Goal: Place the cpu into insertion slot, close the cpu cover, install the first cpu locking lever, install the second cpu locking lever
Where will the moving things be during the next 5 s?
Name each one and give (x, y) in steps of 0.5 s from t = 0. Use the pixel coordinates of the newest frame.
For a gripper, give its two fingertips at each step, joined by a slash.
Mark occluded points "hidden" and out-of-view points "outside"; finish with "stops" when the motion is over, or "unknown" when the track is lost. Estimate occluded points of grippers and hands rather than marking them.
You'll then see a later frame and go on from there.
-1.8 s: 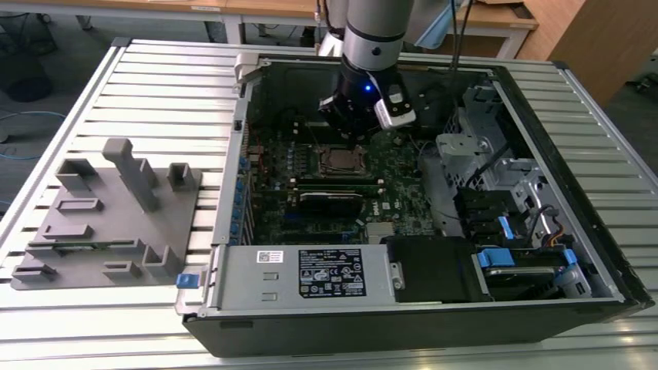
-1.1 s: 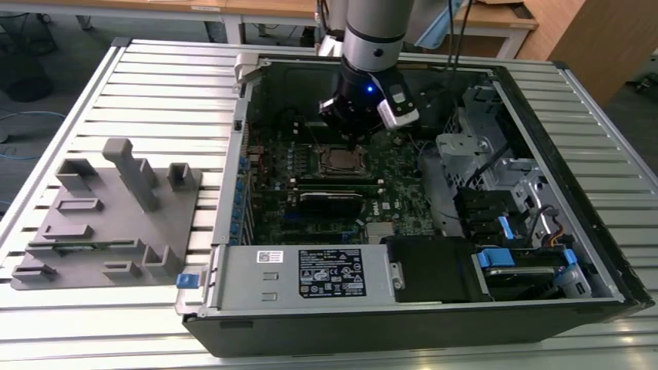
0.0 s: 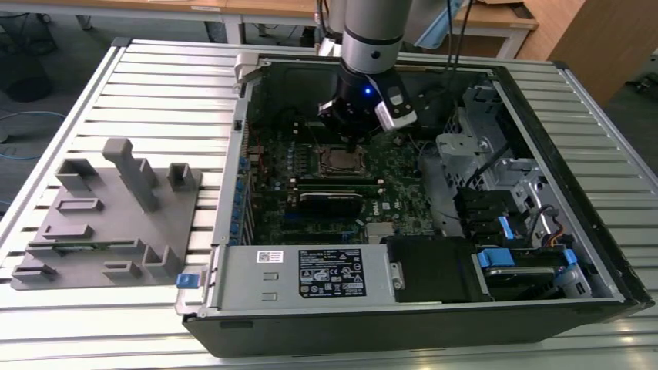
metal cpu locking lever: (359, 160) (357, 160) (354, 161) (351, 161) (349, 163) (347, 164) (346, 165) stops
gripper: (351, 158)/(351, 158) (348, 158)/(347, 158) (342, 158)/(342, 158) (338, 158)/(338, 158) (337, 161)/(336, 161) (335, 162)/(334, 162) (331, 163)/(330, 163) stops

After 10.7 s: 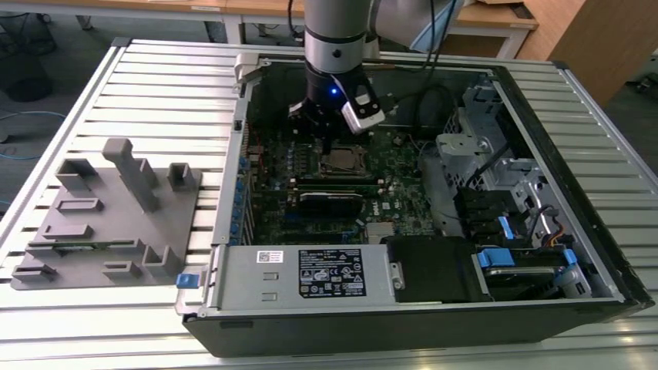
gripper: (328, 159)/(328, 159) (328, 158)/(328, 158) (328, 158)/(328, 158) (332, 158)/(331, 158) (339, 158)/(338, 158) (345, 158)/(344, 158) stops

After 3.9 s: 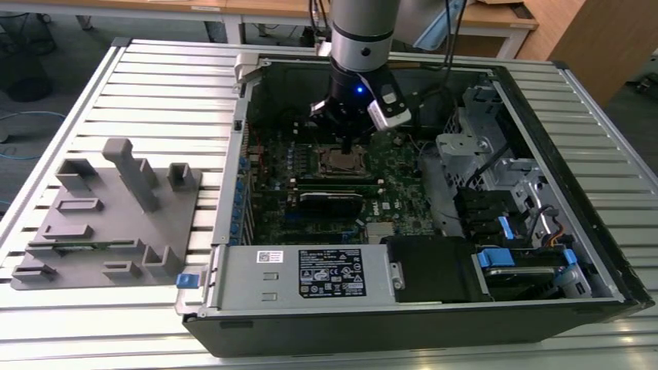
gripper: (347, 159)/(347, 159) (345, 159)/(345, 159) (345, 159)/(345, 159) (345, 158)/(345, 158) (345, 156)/(345, 156) (345, 156)/(345, 156) (343, 156)/(343, 156) (339, 157)/(339, 157) (335, 157)/(335, 157) stops

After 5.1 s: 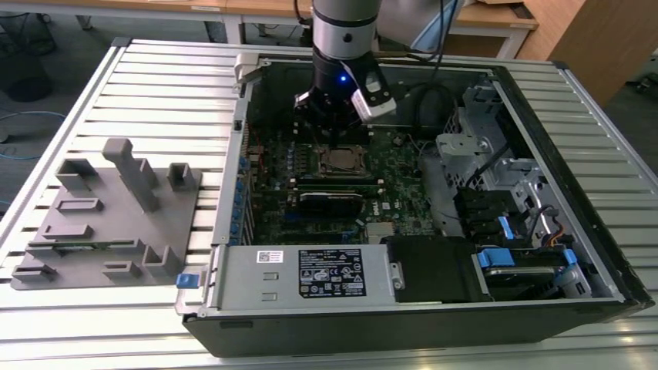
gripper: (334, 153)/(334, 153) (335, 151)/(334, 151) (334, 151)/(334, 151) (329, 151)/(329, 151) (322, 152)/(321, 152) (315, 152)/(314, 152) (310, 152)/(309, 152) (308, 152)/(308, 152) stops

